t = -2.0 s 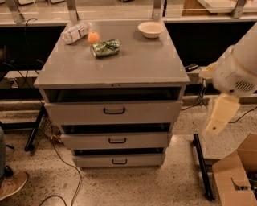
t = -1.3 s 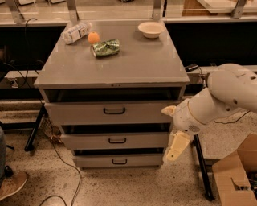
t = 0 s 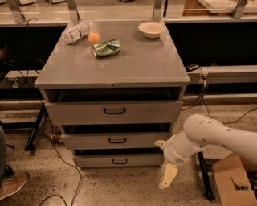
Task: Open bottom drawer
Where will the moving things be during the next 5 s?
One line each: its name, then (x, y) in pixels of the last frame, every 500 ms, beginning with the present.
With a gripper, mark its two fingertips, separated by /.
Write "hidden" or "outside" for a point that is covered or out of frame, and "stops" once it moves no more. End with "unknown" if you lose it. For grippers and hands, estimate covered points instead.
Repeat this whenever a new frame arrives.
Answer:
white gripper with yellow fingers: (155, 143)/(161, 188) (151, 150)/(158, 192) (151, 152)/(157, 194) (153, 154)/(160, 194) (152, 157)/(158, 193) (150, 158)/(155, 192) (149, 157)/(153, 191) (145, 153)/(150, 187) (142, 152)/(147, 184) (141, 151)/(145, 182) (143, 151)/(146, 181)

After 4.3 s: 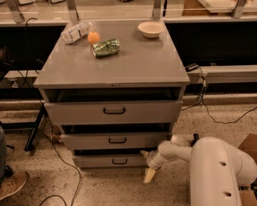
gray drawer with black handle: (119, 158) (119, 158) (119, 158) (119, 158) (118, 159) (119, 163) (119, 165) stops
white gripper with yellow fingers: (141, 152)/(145, 182) (142, 151)/(146, 181) (143, 151)/(145, 179) (142, 151)/(143, 175) (142, 152)/(141, 168) (141, 158)/(141, 168) (140, 163)/(141, 173) (141, 163)/(141, 174) (140, 164)/(141, 175) (140, 165)/(141, 176) (140, 164)/(142, 181)

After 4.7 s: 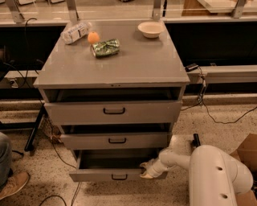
gray drawer with black handle: (119, 166) (119, 167) (119, 167) (119, 167) (119, 168) (119, 169) (119, 171) (119, 173) (119, 174) (119, 175) (119, 176)
white gripper with yellow fingers: (140, 165)/(141, 176) (140, 164)/(142, 184) (140, 162)/(144, 192) (140, 162)/(144, 194) (140, 165)/(143, 191) (140, 170)/(141, 187) (140, 175)/(141, 187) (141, 178)/(141, 189) (141, 180)/(142, 191) (141, 184)/(142, 194) (141, 185)/(142, 196)

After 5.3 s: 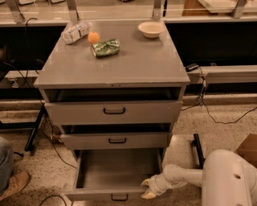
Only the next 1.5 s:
white gripper with yellow fingers: (141, 185)/(142, 196) (143, 180)/(147, 204) (145, 174)/(151, 204) (147, 171)/(153, 204)

